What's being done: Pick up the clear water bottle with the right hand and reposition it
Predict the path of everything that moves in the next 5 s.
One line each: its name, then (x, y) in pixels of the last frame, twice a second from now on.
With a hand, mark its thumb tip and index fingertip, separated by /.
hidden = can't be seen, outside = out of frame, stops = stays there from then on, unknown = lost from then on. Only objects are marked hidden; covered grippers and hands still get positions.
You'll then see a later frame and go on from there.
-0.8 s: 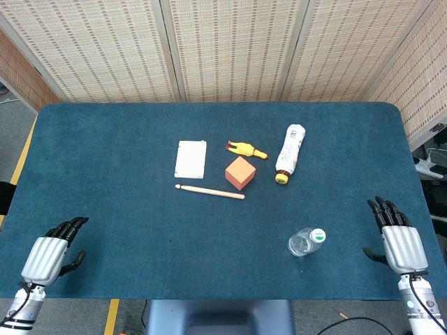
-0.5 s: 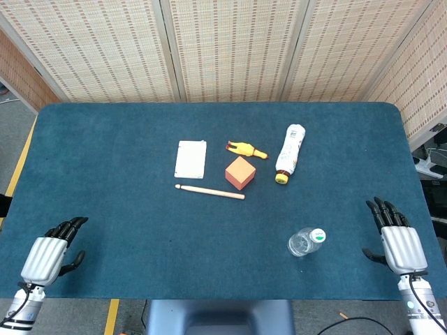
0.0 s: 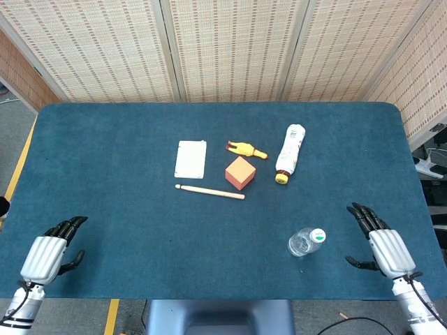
clear water bottle: (306, 241) (306, 241) (308, 237) (315, 226) (336, 200) (323, 209) (325, 205) stops
right robot hand: (346, 258)/(347, 207) (322, 259)/(320, 207) (308, 248)/(308, 217) (306, 234)/(304, 216) (338, 213)/(327, 185) (321, 216)/(315, 196) (315, 209)/(316, 195) (313, 207)/(316, 192) (311, 207)/(314, 192) stops

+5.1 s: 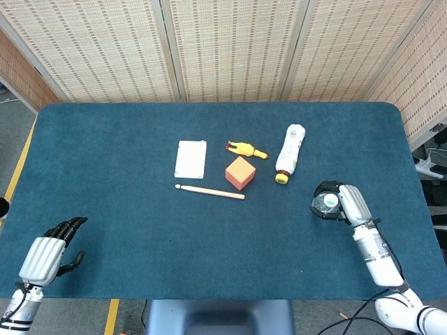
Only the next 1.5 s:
clear water bottle: (325, 203) (327, 211) (334, 207) (337, 207)
right robot hand: (312, 208)/(314, 195) (314, 215)/(313, 191) (329, 216)/(335, 172) (355, 233)/(358, 188)

